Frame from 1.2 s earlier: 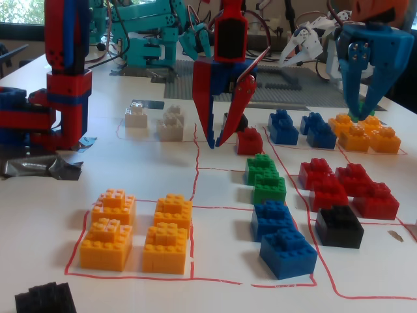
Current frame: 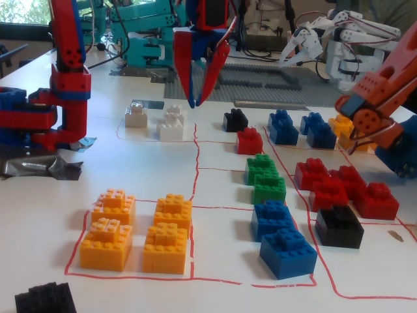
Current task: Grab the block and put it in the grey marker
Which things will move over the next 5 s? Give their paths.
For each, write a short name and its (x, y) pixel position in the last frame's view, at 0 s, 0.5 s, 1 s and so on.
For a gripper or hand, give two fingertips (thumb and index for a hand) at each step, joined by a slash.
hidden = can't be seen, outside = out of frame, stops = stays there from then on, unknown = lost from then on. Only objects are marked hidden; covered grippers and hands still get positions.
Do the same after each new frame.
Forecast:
black block: (235, 121) (235, 121) (235, 121) (235, 121) (235, 121) (234, 118) (232, 115) (221, 101) (192, 74) (150, 66) (137, 83)
red block: (348, 182) (348, 182) (348, 182) (348, 182) (348, 182) (351, 181) (355, 179) stops
left gripper: (192, 108)/(197, 106) (204, 106)/(223, 105) (216, 105)/(248, 104) (215, 113)/(250, 113) (219, 122)/(254, 121) (220, 123)/(252, 121) (219, 122)/(247, 120) (209, 109)/(234, 108) (182, 82)/(204, 80) (148, 73)/(159, 71) (138, 92)/(146, 88)
human hand: outside outside outside outside (409, 170)/(339, 160) (412, 172)/(360, 161) (415, 175)/(387, 163) (416, 176)/(403, 164) outside (397, 177)/(388, 160) (384, 152)/(356, 114)

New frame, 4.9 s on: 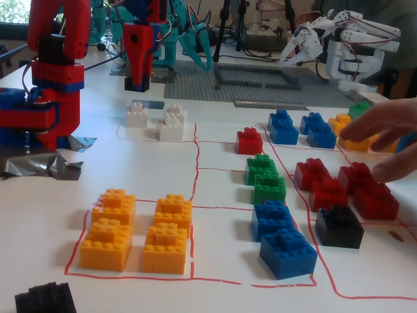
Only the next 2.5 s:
black block: (137, 80) (138, 91) (139, 98) stops
left gripper: (138, 89)/(146, 86) (139, 96)/(147, 92) (139, 98)/(147, 92) (173, 91)/(180, 86) (207, 83)/(213, 80) (235, 78)/(239, 76)
human hand: (373, 173)/(341, 134) (405, 108)/(385, 73) outside outside outside outside

